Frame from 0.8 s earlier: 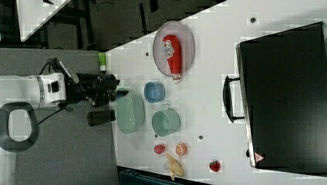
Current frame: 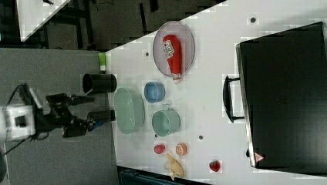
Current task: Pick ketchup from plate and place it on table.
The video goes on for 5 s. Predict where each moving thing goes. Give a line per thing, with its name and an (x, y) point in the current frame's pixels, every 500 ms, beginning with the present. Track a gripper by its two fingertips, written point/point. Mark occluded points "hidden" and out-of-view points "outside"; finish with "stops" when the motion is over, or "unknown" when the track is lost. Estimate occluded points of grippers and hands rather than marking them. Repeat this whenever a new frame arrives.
red ketchup bottle: (173, 56) (173, 56) (173, 56) (173, 56) (173, 56) (173, 56) (172, 54) (170, 55) (163, 58) (146, 62) (135, 68)
black two-finger robot gripper: (94, 99)/(101, 123) (130, 88)/(143, 100) (149, 80)/(158, 85) (161, 73)/(168, 75) (167, 66)/(174, 67) (173, 59)/(179, 60) (174, 58)/(180, 59) (172, 59)/(179, 60) (165, 62)/(172, 64) (148, 68)/(156, 70) (135, 76)/(144, 78)

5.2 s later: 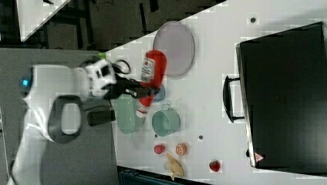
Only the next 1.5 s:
red ketchup bottle: (151, 81) (168, 96) (184, 107) (199, 106)
black two-finger robot gripper: (149, 86)/(159, 91) (166, 101)/(175, 105) (179, 111)/(189, 116) (182, 107)/(196, 116)

